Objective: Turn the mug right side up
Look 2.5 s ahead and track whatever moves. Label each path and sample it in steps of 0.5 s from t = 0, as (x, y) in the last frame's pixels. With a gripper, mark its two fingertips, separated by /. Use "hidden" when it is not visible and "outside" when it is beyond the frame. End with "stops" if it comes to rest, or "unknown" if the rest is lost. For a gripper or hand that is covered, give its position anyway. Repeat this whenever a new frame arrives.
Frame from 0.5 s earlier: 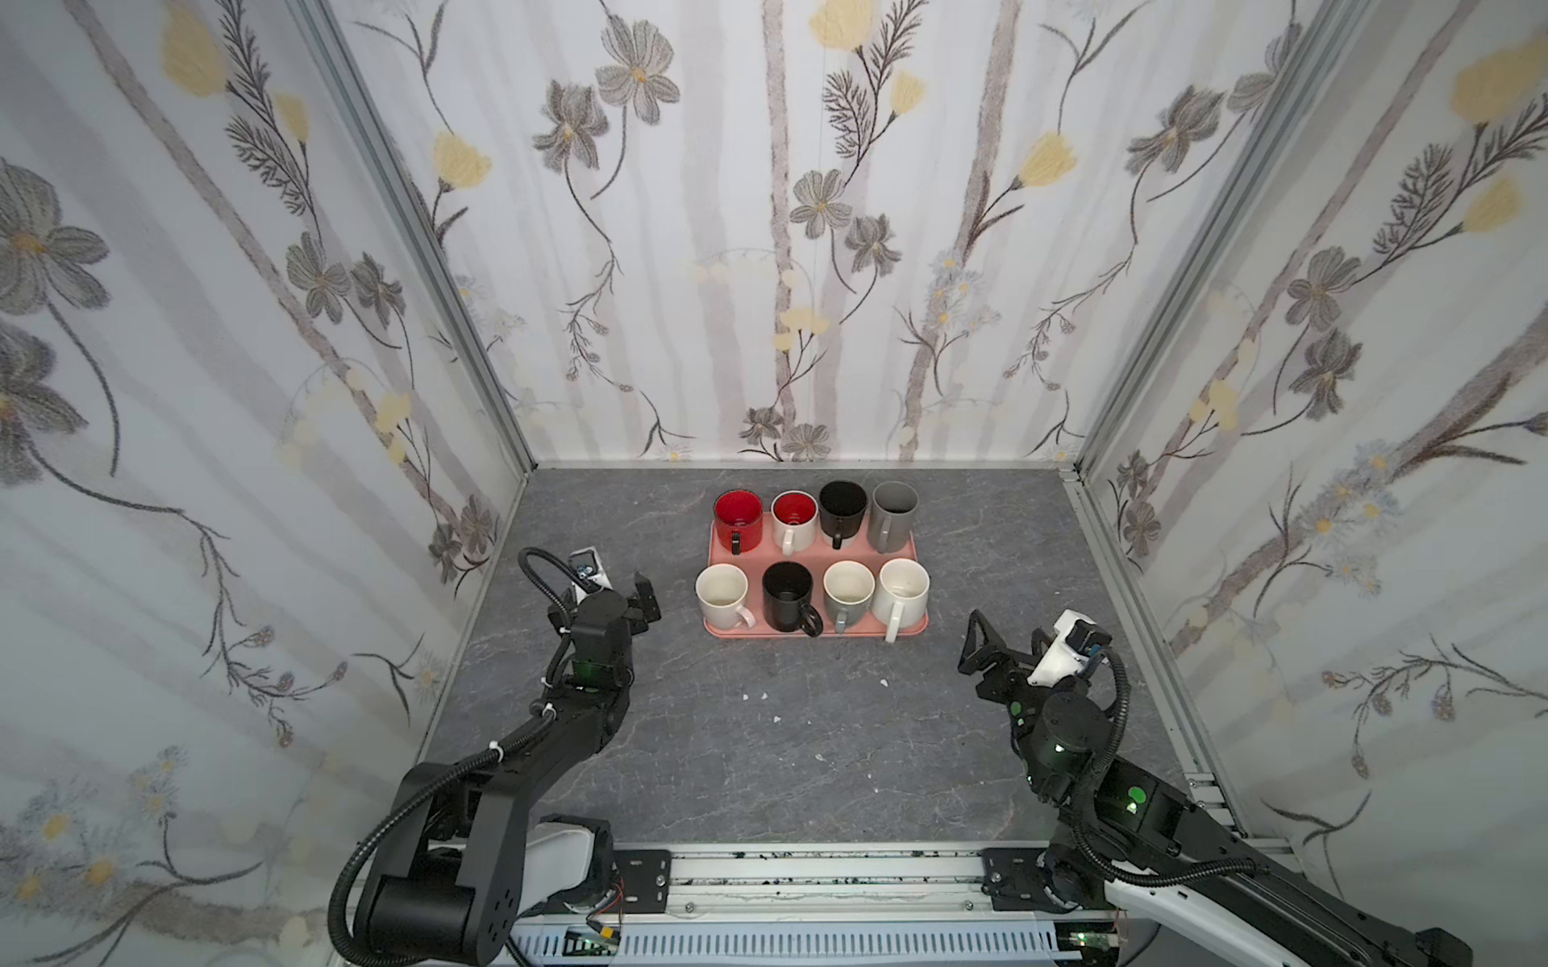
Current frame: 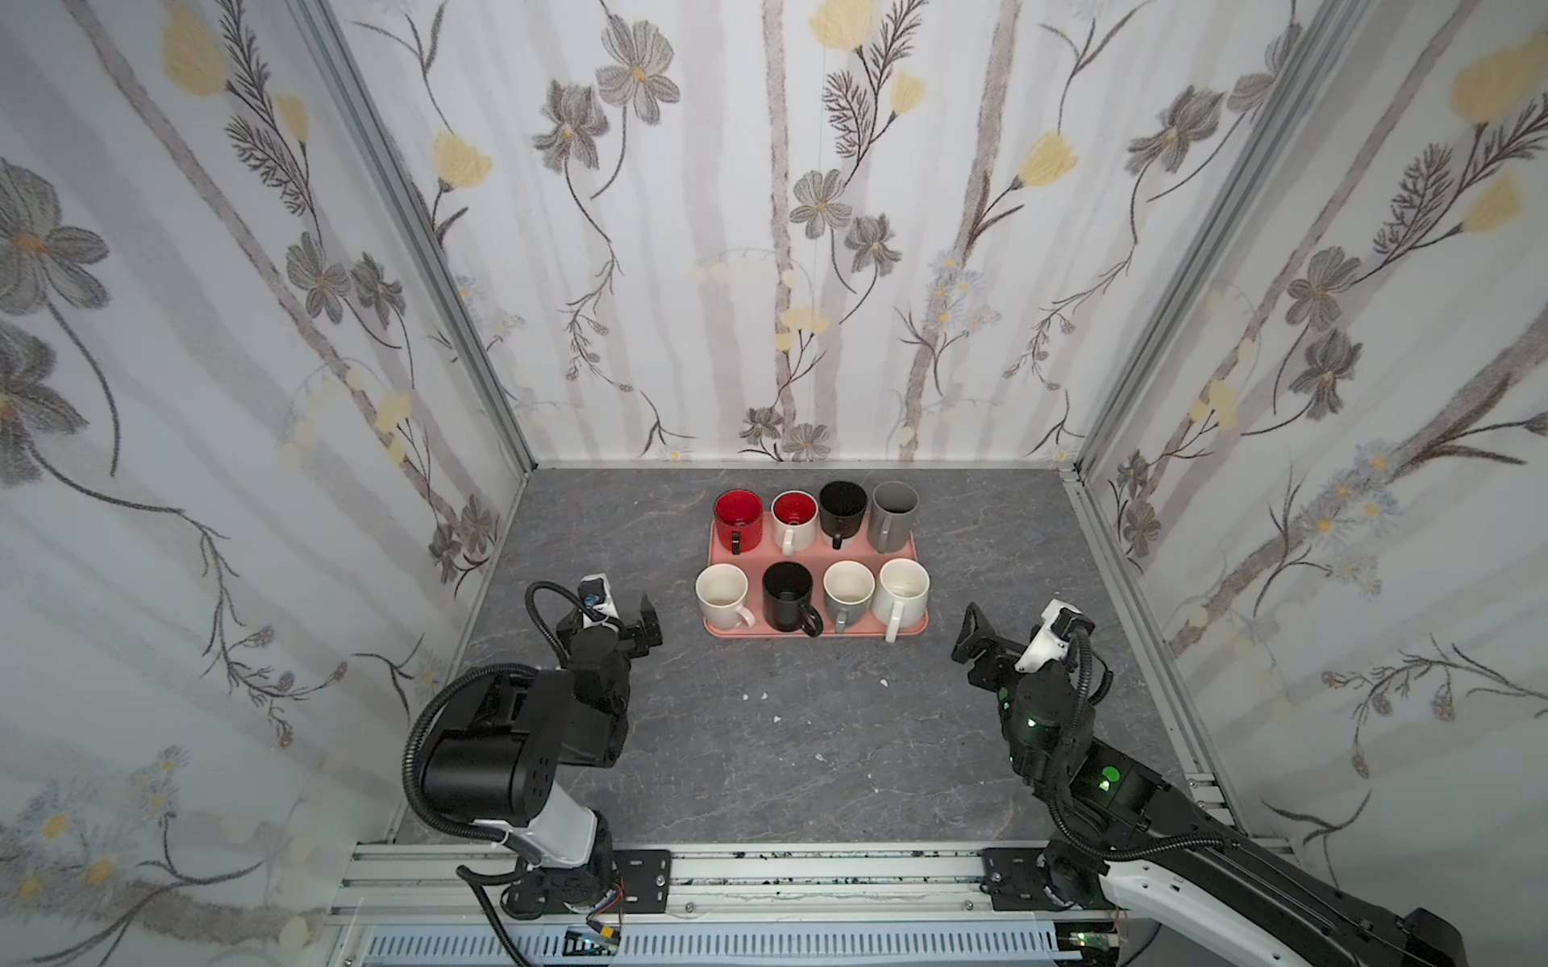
right gripper: (970, 602)/(1057, 626) (986, 595)/(1069, 617) (1001, 588)/(1081, 609) (1013, 583)/(1091, 602) stops

